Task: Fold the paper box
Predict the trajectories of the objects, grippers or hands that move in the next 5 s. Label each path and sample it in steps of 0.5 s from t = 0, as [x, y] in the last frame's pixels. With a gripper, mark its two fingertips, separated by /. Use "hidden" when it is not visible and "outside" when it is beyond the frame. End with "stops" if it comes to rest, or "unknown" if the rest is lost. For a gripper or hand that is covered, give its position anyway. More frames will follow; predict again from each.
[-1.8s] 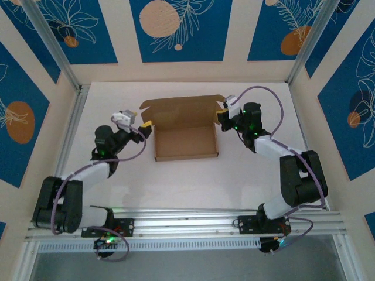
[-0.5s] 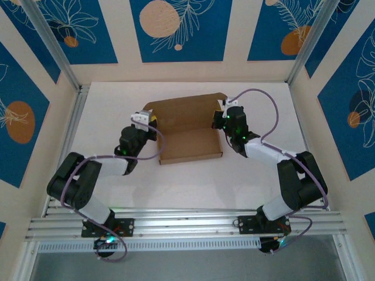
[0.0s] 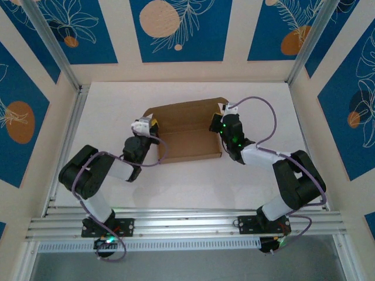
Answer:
brown cardboard box: [187, 131] [187, 132] [188, 132] [188, 132] [189, 133] [189, 136] [189, 140] [189, 143] stops
robot's left gripper: [155, 120]/[156, 120] [155, 121]/[155, 121] [155, 120]/[156, 120] [156, 117]/[157, 117] [157, 118]/[162, 118] [157, 126]/[161, 126] [157, 128]/[157, 128] [157, 128]/[157, 129] [157, 128]/[157, 128] [158, 129]/[158, 129] [157, 136]/[164, 138]
robot's right gripper: [216, 114]/[216, 114] [215, 116]/[216, 116] [215, 116]/[216, 116] [216, 116]/[216, 116] [218, 118]/[218, 119] [217, 122]/[218, 122] [213, 128]/[219, 130] [213, 141]/[222, 141] [228, 140]/[228, 140] [197, 109]/[197, 109] [192, 132]/[193, 132]

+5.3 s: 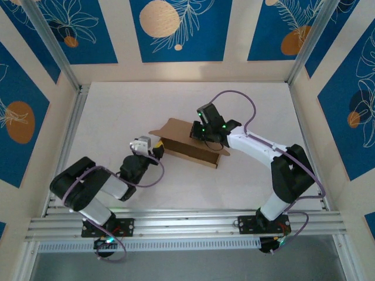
robot's left gripper: [151, 139]/[161, 141] [125, 133]/[136, 131] [143, 120]/[158, 120] [152, 131]/[164, 130] [157, 138]/[167, 137] [158, 136]/[167, 135] [161, 133]/[169, 132] [162, 133]/[168, 132] [162, 133]/[165, 132] [160, 133]/[162, 132] [160, 132]/[161, 131]
robot's right gripper: [194, 132]/[194, 132] [194, 137]/[194, 137] [192, 145]/[193, 145] [212, 136]/[223, 140] [219, 150]/[227, 155] [217, 148]/[222, 152] [217, 144]/[230, 156] [218, 142]/[228, 156] [210, 139]/[220, 152] [210, 136]/[221, 148] [208, 133]/[217, 145]

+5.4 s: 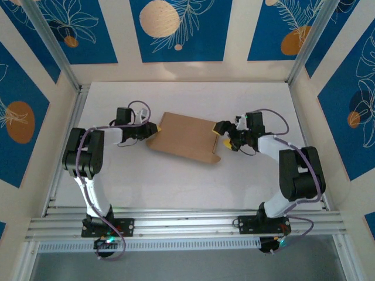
brown cardboard box: [185, 138] [185, 137] [185, 135] [188, 135] [191, 134] [192, 132] [191, 132] [191, 131] [193, 128] [192, 129] [188, 132]
robot's left gripper: [159, 132]/[160, 131] [158, 131]/[159, 131] [155, 131]/[158, 129] [140, 133]/[150, 131] [161, 134]/[170, 146] [171, 134]/[178, 145] [172, 131]/[179, 145] [179, 126]/[184, 142] [180, 127]/[183, 137] [177, 125]/[182, 140] [177, 134]/[179, 150]
robot's right gripper: [213, 130]/[223, 141] [209, 134]/[218, 146] [203, 130]/[207, 138] [210, 129]/[214, 136] [213, 130]/[215, 139] [213, 128]/[215, 137] [214, 128]/[215, 137] [214, 128]/[216, 137] [215, 125]/[216, 134] [214, 126]/[215, 136] [213, 130]/[214, 140]

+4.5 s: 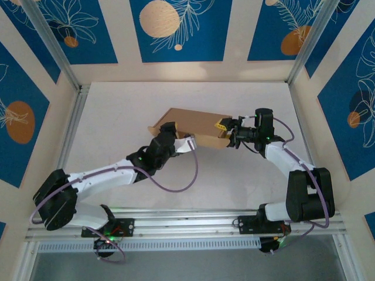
brown cardboard box: [192, 129] [188, 132] [188, 131] [185, 132] [185, 154] [186, 155] [186, 155] [186, 155] [185, 149] [184, 145] [183, 143]
robot's left gripper: [176, 125]/[182, 140] [177, 135]/[178, 150] [181, 127]/[183, 138] [179, 128]/[180, 141] [181, 148]/[182, 158] [184, 148]/[184, 157] [184, 147]/[184, 156] [184, 147]/[184, 156] [184, 138]/[187, 151] [184, 135]/[188, 147] [184, 133]/[189, 144]
robot's right gripper: [215, 126]/[215, 136] [213, 130]/[214, 140] [213, 127]/[214, 138] [220, 116]/[224, 132] [226, 130]/[237, 135] [228, 145]/[233, 138] [228, 151]/[230, 143] [225, 143]/[225, 142] [224, 137]/[224, 137] [221, 135]/[221, 135] [218, 130]/[219, 130]

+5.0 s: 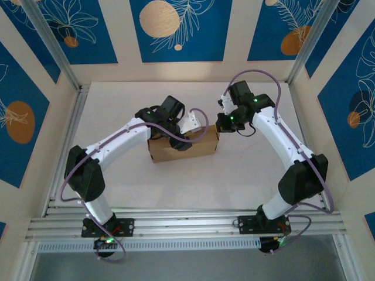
robot's left gripper: [184, 133]/[189, 144] [182, 128]/[188, 139] [165, 114]/[176, 126] [134, 133]/[146, 142] [148, 135]/[151, 137] [150, 131]/[150, 131] [148, 129]/[148, 129] [148, 129]/[148, 129] [148, 131]/[148, 131] stops

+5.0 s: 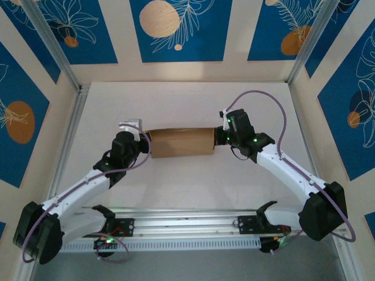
robot's left gripper: [148, 133]/[148, 133] [149, 133]/[149, 133] [149, 132]/[149, 132] [150, 130]/[150, 130] [151, 130]/[151, 130] [151, 130]/[151, 130] [145, 134]/[153, 135] [145, 139]/[157, 140] [151, 141]/[164, 144] [152, 140]/[165, 142] [151, 145]/[162, 147]
robot's right gripper: [216, 132]/[217, 132] [215, 132]/[216, 132] [213, 134]/[219, 133] [217, 114]/[223, 115] [214, 109]/[220, 112] [211, 118]/[217, 120] [214, 121]/[218, 123] [213, 119]/[217, 120] stops

